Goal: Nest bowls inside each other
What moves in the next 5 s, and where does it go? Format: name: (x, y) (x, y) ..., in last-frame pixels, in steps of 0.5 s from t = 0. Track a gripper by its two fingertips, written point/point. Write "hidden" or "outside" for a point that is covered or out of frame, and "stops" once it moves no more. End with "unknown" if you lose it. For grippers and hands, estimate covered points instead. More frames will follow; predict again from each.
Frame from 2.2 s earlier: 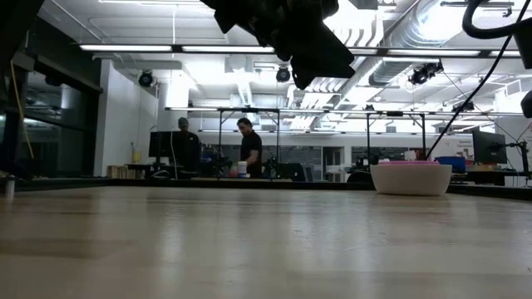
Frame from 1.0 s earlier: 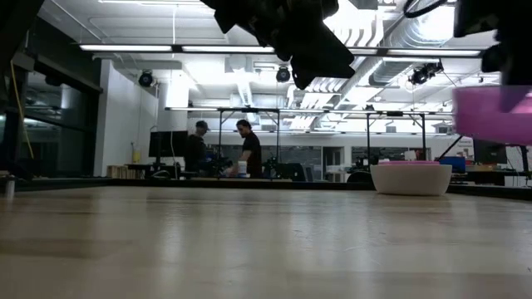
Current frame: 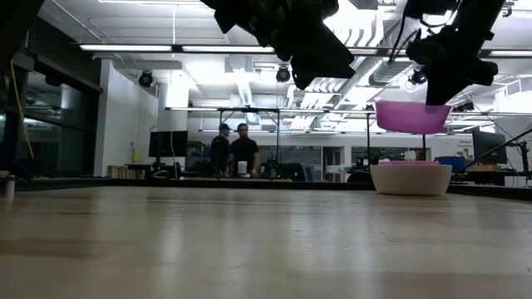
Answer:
translucent purple bowl: (412, 117) (418, 125) (416, 130) (403, 141) (410, 142) (418, 140) (413, 146) (409, 153) (407, 161) (407, 167) (407, 170)
robot's right gripper: (430, 111)/(430, 111) (434, 118)/(434, 118) (441, 121)/(441, 121) (424, 138)/(424, 138) (429, 139)/(429, 139) (450, 127)/(450, 127) (443, 133)/(443, 133) (434, 147)/(434, 147) (431, 152)/(433, 152) (428, 152)/(436, 153) (426, 149)/(435, 150)

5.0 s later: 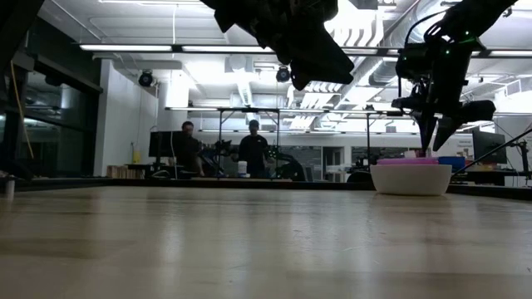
robot's right gripper: (426, 149)/(435, 150) (417, 137)/(424, 138) (420, 122)/(425, 126) (419, 98)/(418, 106) (437, 75)/(432, 86) (448, 51)/(438, 63) (474, 37)/(460, 52) (496, 44)/(479, 58) (493, 36)/(475, 49) (496, 25)/(478, 38) (495, 26)/(477, 39)

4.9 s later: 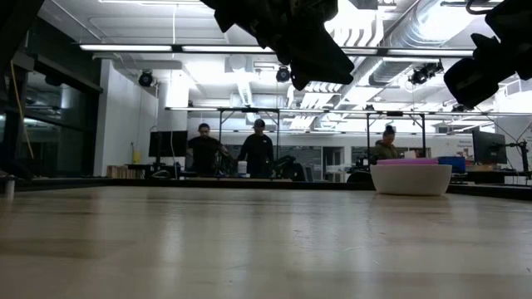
robot's left gripper: (350, 80)/(351, 69) (350, 80)/(351, 70) (353, 78)/(353, 67) (357, 59)/(359, 46) (282, 34)/(277, 20) (216, 21)/(206, 7) (155, 28)/(140, 15) (126, 25)/(109, 12) (116, 31)/(98, 18) (138, 69)/(130, 58) (136, 82)/(127, 75)

